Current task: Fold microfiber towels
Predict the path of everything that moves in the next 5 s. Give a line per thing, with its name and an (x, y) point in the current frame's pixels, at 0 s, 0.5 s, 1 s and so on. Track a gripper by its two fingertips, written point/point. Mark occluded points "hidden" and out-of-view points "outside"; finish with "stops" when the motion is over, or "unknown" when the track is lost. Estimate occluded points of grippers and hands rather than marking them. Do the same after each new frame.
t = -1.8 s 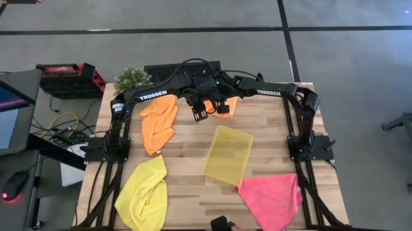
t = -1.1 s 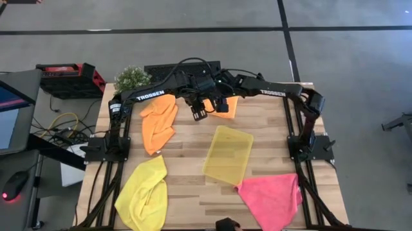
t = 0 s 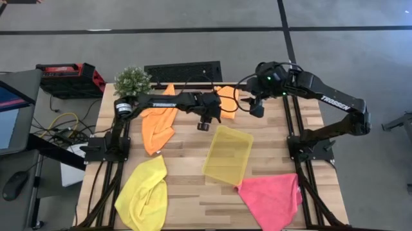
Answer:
folded orange towel: (223, 103) (223, 103) (222, 103) (218, 104) (225, 111) (227, 119) (226, 124) (226, 129) (227, 133) (226, 137) (227, 144)
robot's left gripper: (213, 112)/(212, 117) (213, 110)/(212, 115) (210, 109)/(209, 112) (205, 114)/(205, 114) (215, 112)/(215, 112) (222, 116)/(222, 116) (222, 126)/(222, 126) (221, 134)/(221, 134) (224, 142)/(224, 142) (224, 150)/(224, 150) (225, 162)/(225, 162)
robot's right gripper: (241, 100)/(242, 90) (241, 101)/(242, 91) (241, 100)/(242, 90) (241, 100)/(242, 90) (241, 100)/(242, 90) (240, 100)/(242, 90) (241, 101)/(242, 91) (241, 102)/(242, 92) (242, 103)/(243, 92) (249, 106)/(250, 95) (256, 104)/(258, 94)

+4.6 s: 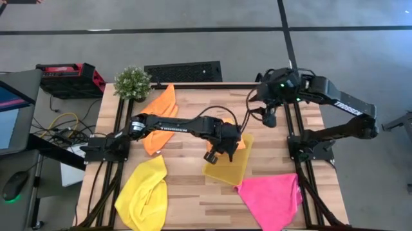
folded orange towel: (226, 137) (228, 145) (229, 154) (229, 160) (228, 162) (228, 162) (228, 161) (227, 161) (227, 160) (227, 160) (226, 154)
robot's left gripper: (225, 153)/(225, 153) (225, 162)/(225, 162) (224, 159)/(223, 160) (219, 156)/(215, 162) (222, 147)/(219, 154) (223, 158)/(220, 164) (221, 160)/(218, 165) (218, 135)/(216, 142) (203, 119)/(203, 127) (198, 116)/(199, 124) (196, 116)/(197, 124)
robot's right gripper: (250, 106)/(251, 96) (256, 105)/(258, 95) (256, 105)/(257, 95) (256, 105)/(257, 95) (256, 111)/(257, 100) (256, 110)/(257, 100) (256, 110)/(257, 100) (252, 119)/(251, 109) (235, 139)/(233, 130) (225, 141)/(223, 133) (220, 134)/(219, 126)

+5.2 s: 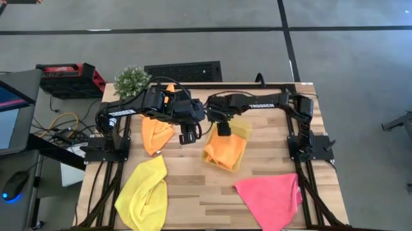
folded orange towel: (225, 150) (225, 146) (225, 143) (226, 142) (226, 140) (225, 138) (225, 135) (223, 134) stops
yellow plastic bin: (227, 144) (227, 141) (227, 137) (227, 137) (227, 135) (228, 134) (228, 132) (227, 132) (226, 132) stops
robot's left gripper: (195, 116)/(196, 124) (194, 117)/(196, 125) (189, 130)/(192, 136) (207, 147)/(209, 153) (203, 146)/(205, 151) (199, 139)/(201, 144) (197, 130)/(199, 136) (195, 123)/(196, 129) (196, 113)/(197, 120) (197, 115)/(198, 122) (187, 104)/(190, 110)
robot's right gripper: (219, 125)/(219, 116) (224, 111)/(225, 102) (246, 98)/(250, 91) (246, 103)/(250, 97) (248, 109)/(251, 103) (247, 111)/(249, 104) (247, 117)/(248, 110) (246, 125)/(245, 117) (245, 126)/(245, 118) (244, 132)/(243, 125) (246, 143)/(244, 135)

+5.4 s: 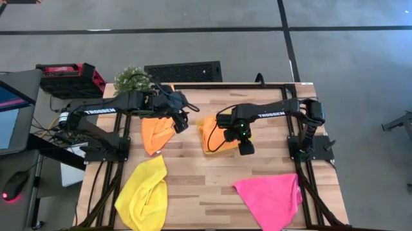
orange towel with white tag: (159, 120) (159, 120) (159, 120) (159, 120) (159, 120) (159, 120) (160, 119) (162, 121) (167, 130) (172, 131) (177, 133)
robot's left gripper: (186, 106)/(189, 112) (186, 109)/(189, 115) (165, 122)/(170, 127) (150, 145)/(155, 149) (150, 151)/(155, 155) (148, 152)/(153, 155) (154, 153)/(154, 153) (160, 141)/(160, 141) (167, 138)/(167, 138) (170, 136)/(170, 137) (172, 121)/(172, 121)
robot's right gripper: (244, 151)/(243, 143) (239, 156)/(238, 149) (239, 149)/(239, 140) (238, 137)/(238, 128) (235, 134)/(235, 124) (235, 134)/(235, 124) (234, 133)/(234, 124) (206, 134)/(203, 124) (188, 143)/(185, 133) (180, 146)/(177, 137) (182, 149)/(178, 142)

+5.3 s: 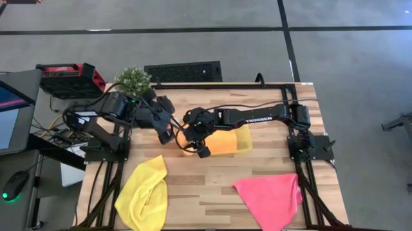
orange towel with white tag: (180, 133) (181, 132) (182, 131) (182, 128) (186, 129) (194, 137) (196, 141) (189, 141) (180, 136) (171, 115) (162, 98)
robot's left gripper: (172, 116)/(172, 116) (172, 110)/(172, 110) (171, 109)/(171, 109) (166, 106)/(166, 106) (166, 110)/(166, 110) (166, 126)/(166, 126) (161, 132)/(161, 132) (152, 131)/(152, 131) (137, 129)/(137, 129) (136, 108)/(136, 108) (127, 90)/(127, 90)
robot's right gripper: (184, 149)/(181, 143) (187, 150)/(185, 145) (192, 151)/(190, 147) (196, 144)/(196, 144) (206, 127)/(205, 127) (214, 121)/(214, 120) (214, 128)/(214, 127) (204, 126)/(204, 125) (191, 120)/(191, 120) (182, 90)/(182, 90) (178, 83)/(178, 83)

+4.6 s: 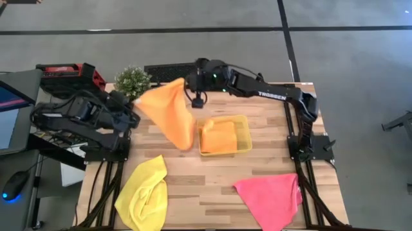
orange towel with white tag: (170, 110) (160, 95) (166, 122) (169, 139) (169, 148) (169, 156) (169, 158) (170, 156) (170, 154) stops
robot's left gripper: (134, 103)/(134, 103) (129, 93)/(129, 93) (136, 124)/(136, 124) (132, 144)/(132, 144) (129, 154)/(129, 155) (136, 170)/(136, 170) (140, 164)/(140, 164) (143, 151)/(143, 151) (144, 144)/(144, 144) (147, 140)/(147, 140) (149, 134)/(150, 134)
robot's right gripper: (180, 85)/(180, 84) (180, 89)/(180, 89) (189, 117)/(189, 116) (190, 137)/(190, 137) (191, 157)/(191, 157) (196, 170)/(196, 170) (195, 166)/(195, 165) (194, 156)/(194, 156) (194, 149)/(194, 149) (194, 144)/(194, 144) (194, 144)/(194, 143)

